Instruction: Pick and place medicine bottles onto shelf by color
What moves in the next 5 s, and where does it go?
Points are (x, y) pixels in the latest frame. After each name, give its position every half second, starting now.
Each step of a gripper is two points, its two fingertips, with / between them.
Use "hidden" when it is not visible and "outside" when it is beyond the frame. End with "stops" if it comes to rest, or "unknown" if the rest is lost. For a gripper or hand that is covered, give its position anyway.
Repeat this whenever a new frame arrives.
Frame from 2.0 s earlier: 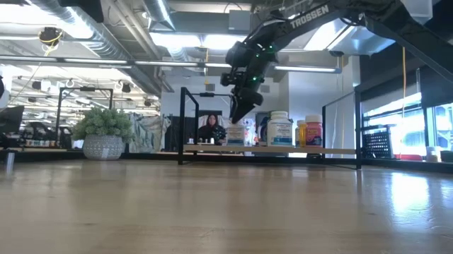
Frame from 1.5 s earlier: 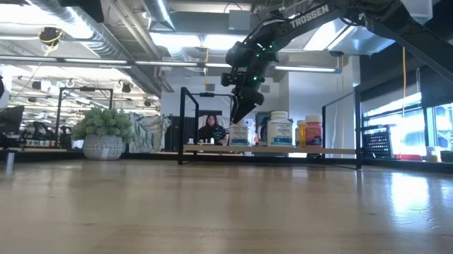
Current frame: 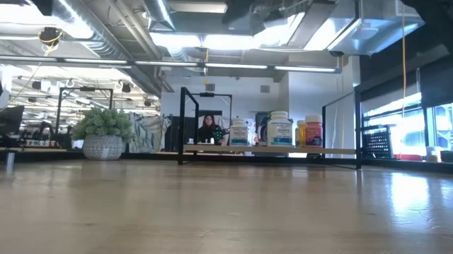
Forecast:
robot's left gripper: (46, 14)/(46, 14) outside outside outside outside outside outside outside outside outside outside
robot's right gripper: (229, 17)/(221, 26) outside outside outside outside stops

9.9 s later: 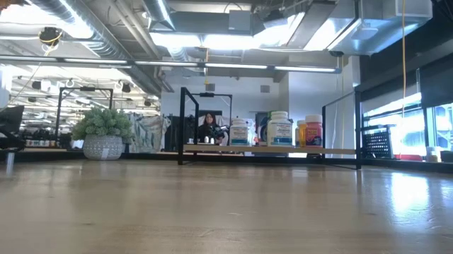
amber pill bottle: hidden hidden hidden (217, 43) (224, 90) (230, 115) (236, 131) stops
robot's left gripper: outside outside outside (218, 43)/(220, 36) (225, 87)/(224, 85) (232, 109)/(231, 109) (235, 125)/(234, 125) stops

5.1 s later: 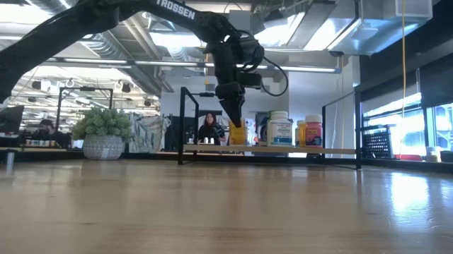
robot's left gripper: (238, 124)/(236, 125) (238, 124)/(236, 125) (239, 124)/(236, 125) (240, 112)/(236, 113) (220, 118)/(217, 116) (228, 124)/(225, 123) (213, 98)/(212, 94) (177, 63)/(178, 57) (85, 36)/(78, 18) outside outside

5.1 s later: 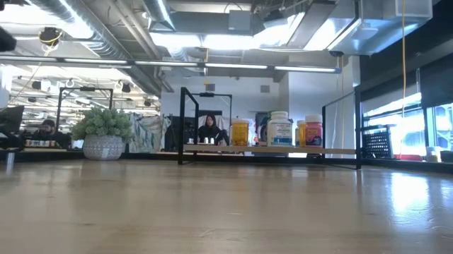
small white bottle with red label: hidden hidden hidden hidden hidden hidden (3, 37) (82, 31) (182, 23) (208, 70) (219, 107)
robot's left gripper: outside outside outside outside outside outside outside (96, 3)/outside (182, 17)/(182, 10) (216, 66)/(216, 62) (218, 98)/(219, 95)

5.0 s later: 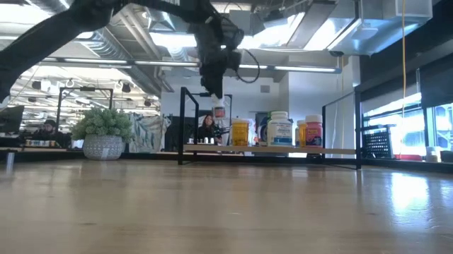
small white bottle with red label: (219, 107) (218, 123) (213, 131) stops
robot's left gripper: (218, 98)/(219, 95) (217, 115)/(219, 113) (212, 124)/(213, 122) (214, 125)/(215, 124) (213, 125)/(215, 123) (212, 126)/(215, 124) (212, 126)/(214, 123) (211, 98)/(213, 93) (187, 29)/(188, 21) outside outside

